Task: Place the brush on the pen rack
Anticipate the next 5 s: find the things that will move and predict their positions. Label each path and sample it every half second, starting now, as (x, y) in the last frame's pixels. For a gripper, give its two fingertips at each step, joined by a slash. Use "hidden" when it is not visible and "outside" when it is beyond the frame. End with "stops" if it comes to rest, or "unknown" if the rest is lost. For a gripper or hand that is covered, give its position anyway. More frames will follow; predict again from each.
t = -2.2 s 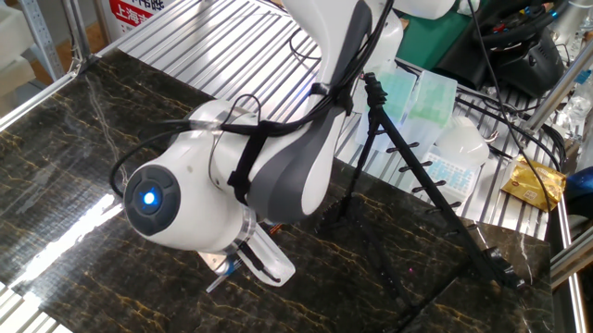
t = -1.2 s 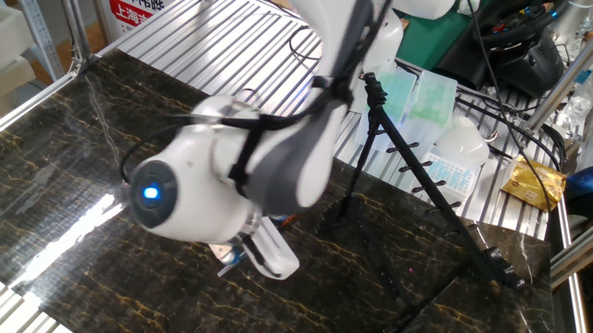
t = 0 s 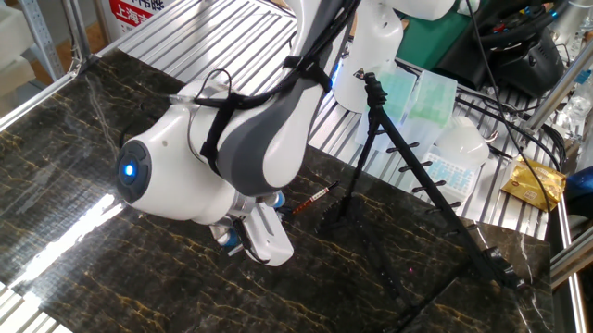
brown calligraphy brush: (285, 217) (288, 216) (293, 214) (296, 213) (297, 210) (303, 205) (306, 203) (308, 203) (309, 201) (311, 197) (313, 194)
gripper: (291, 214)/(292, 215) (293, 213)/(293, 214) (299, 212)/(300, 213) (301, 210)/(302, 211) (303, 207)/(303, 208) (309, 203)/(309, 204) (311, 201)/(311, 202) (311, 203)/(311, 204) (312, 204)/(312, 205) (315, 201)/(315, 201) (317, 192)/(317, 193)

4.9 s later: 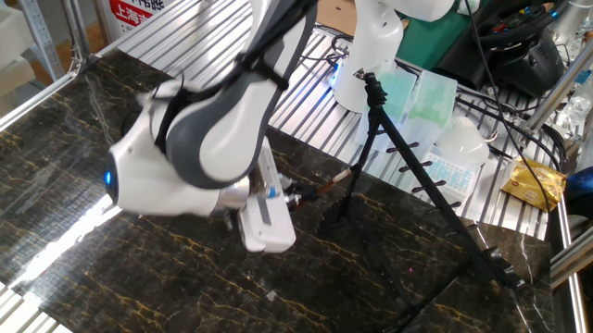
brown calligraphy brush: (313, 194) (312, 195) (311, 197) (310, 198) (314, 193) (318, 190) (321, 188) (322, 185) (321, 181) (319, 178) (322, 175)
gripper: (317, 192)/(317, 193) (316, 194)/(317, 195) (315, 197)/(316, 197) (315, 198)/(315, 199) (316, 195)/(317, 196) (323, 188)/(324, 189) (327, 186)/(327, 187) (327, 184)/(327, 185) (323, 182)/(323, 183) (321, 179)/(321, 180) (326, 174)/(326, 175)

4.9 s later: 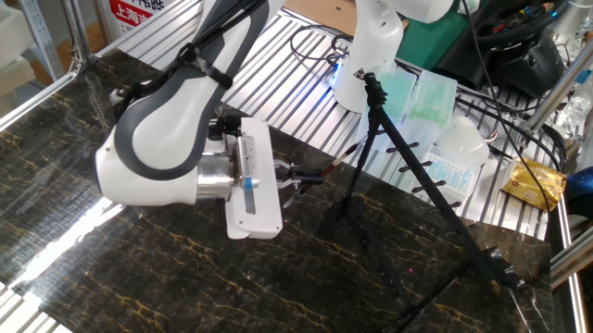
gripper: (324, 176)/(324, 177) (329, 172)/(329, 173) (329, 173)/(330, 173) (329, 175)/(329, 175) (329, 177)/(329, 178) (330, 176)/(330, 176) (332, 172)/(332, 173) stops

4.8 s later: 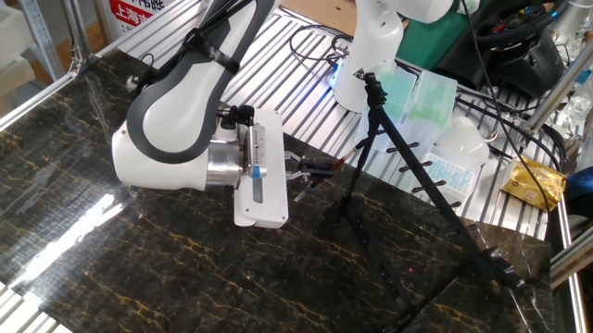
brown calligraphy brush: (330, 170) (334, 170) (336, 168) (335, 165) (335, 167) (335, 170) (337, 172) (339, 172) (340, 172) (340, 172) (346, 173)

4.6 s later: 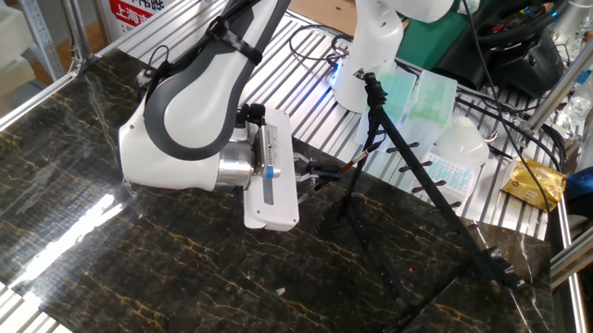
brown calligraphy brush: (340, 172) (347, 173) (354, 175) stops
gripper: (340, 173)/(340, 174) (340, 173)/(340, 174) (340, 173)/(340, 174) (335, 154)/(341, 197) (325, 158)/(334, 200) (312, 160)/(325, 202) (297, 162)/(314, 202) (285, 164)/(305, 202) (277, 167)/(299, 203) stops

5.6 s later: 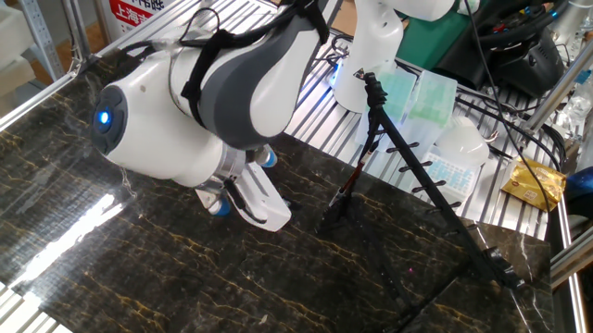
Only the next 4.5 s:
gripper: (273, 171)/(297, 205) (273, 163)/(299, 198) (262, 164)/(292, 196) (262, 164)/(292, 196) (262, 164)/(292, 196) (264, 178)/(264, 178) stops

